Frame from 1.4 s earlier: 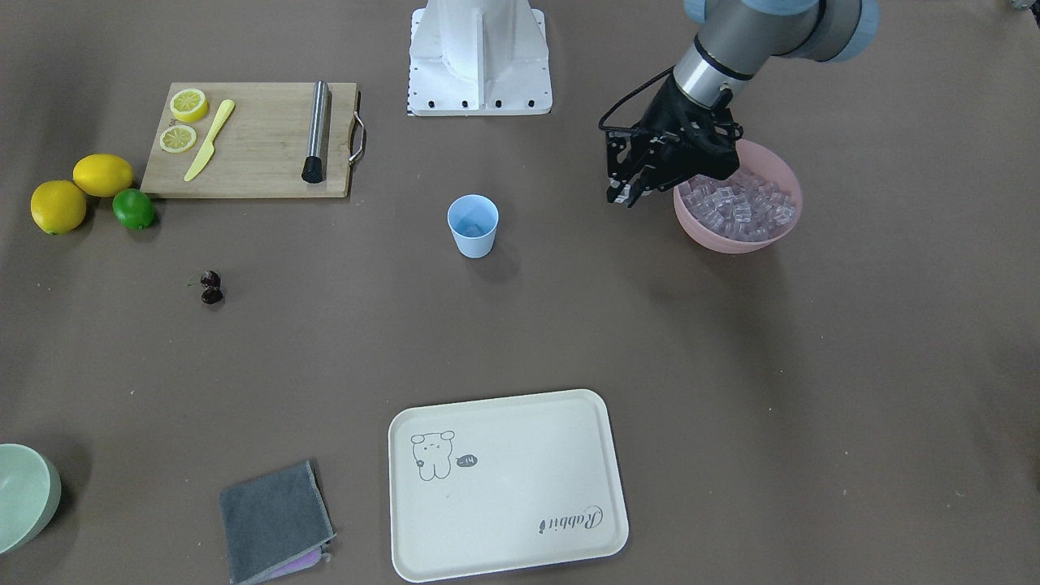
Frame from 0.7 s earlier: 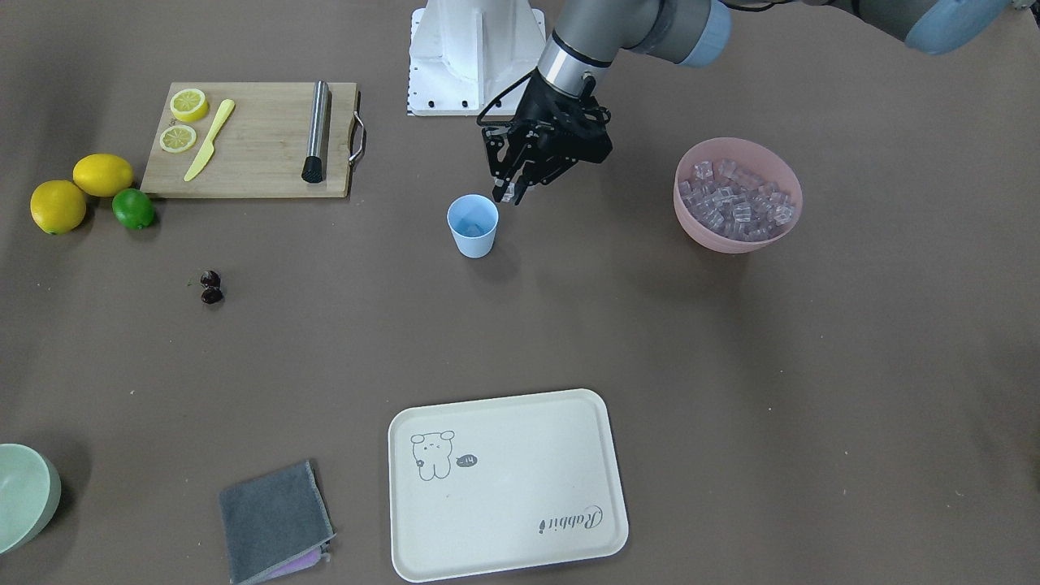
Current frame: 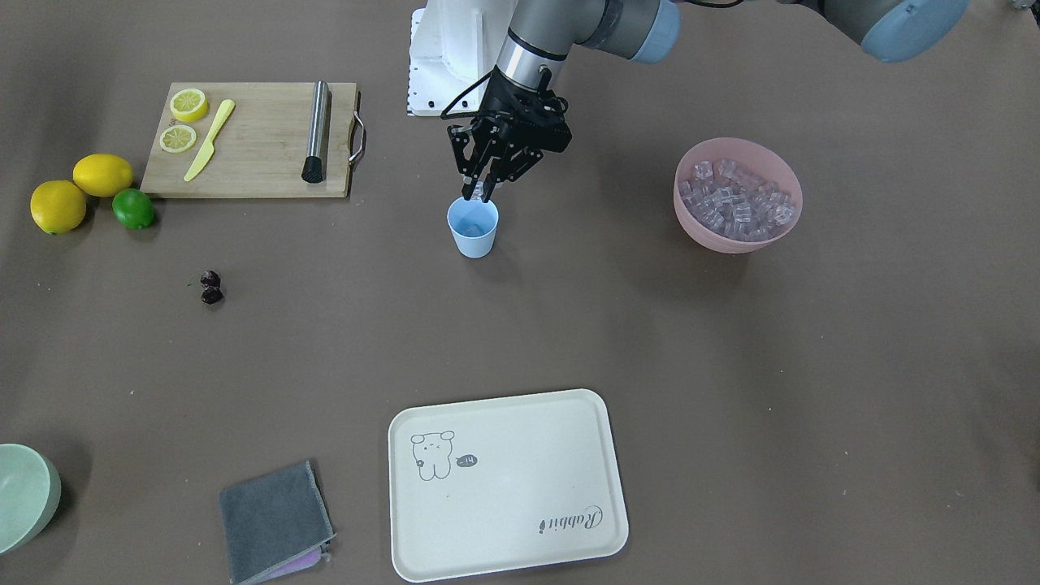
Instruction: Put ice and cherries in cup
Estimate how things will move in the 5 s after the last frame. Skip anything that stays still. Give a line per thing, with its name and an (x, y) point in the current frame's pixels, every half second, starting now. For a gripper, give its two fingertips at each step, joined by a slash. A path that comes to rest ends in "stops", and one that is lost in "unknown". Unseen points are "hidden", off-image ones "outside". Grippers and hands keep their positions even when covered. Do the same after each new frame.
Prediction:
clear ice cube: (478, 195) (476, 207) (474, 218) (473, 228) stops
robot's left gripper: (482, 200)/(467, 198) (495, 202)/(454, 195) (545, 177)/(484, 169) (711, 166)/(641, 155) (995, 160)/(908, 147) outside outside outside outside outside outside
robot's right gripper: outside outside outside outside (58, 226)/outside (168, 252)/(100, 252) (193, 274)/(140, 274) (182, 288)/(145, 289) (199, 279)/(172, 280) (203, 280)/(183, 280) (208, 283)/(191, 283)

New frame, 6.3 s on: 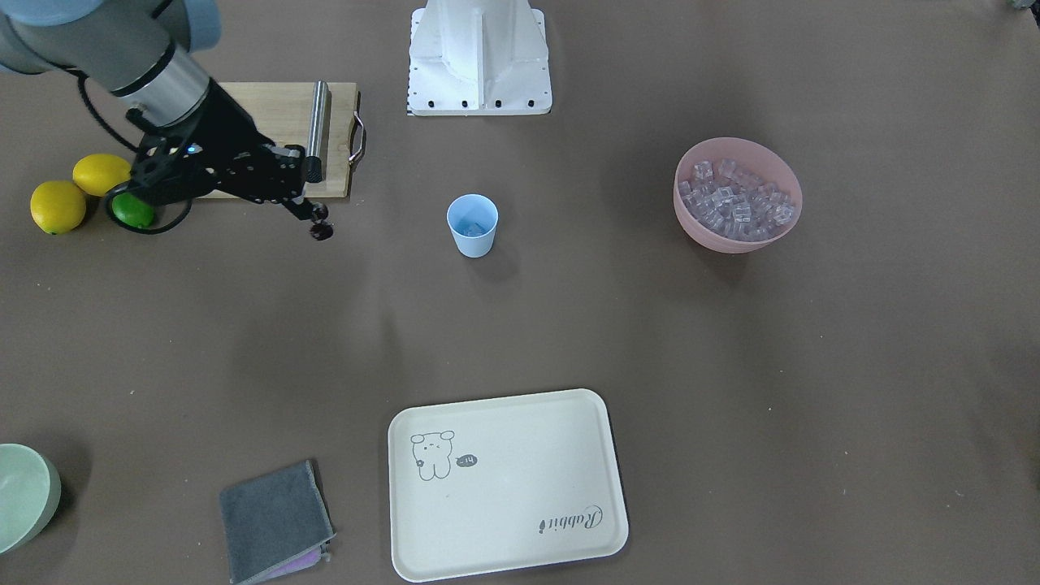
pair of dark cherries: (320, 223) (377, 217) (434, 212) (479, 210) (477, 220) stops
robot's right gripper: (309, 216)/(307, 216) (441, 187)/(439, 187) (478, 194)/(477, 194) (479, 196)/(475, 196) (495, 191)/(452, 192) (432, 213)/(366, 208) (190, 254)/(108, 254) outside outside outside outside

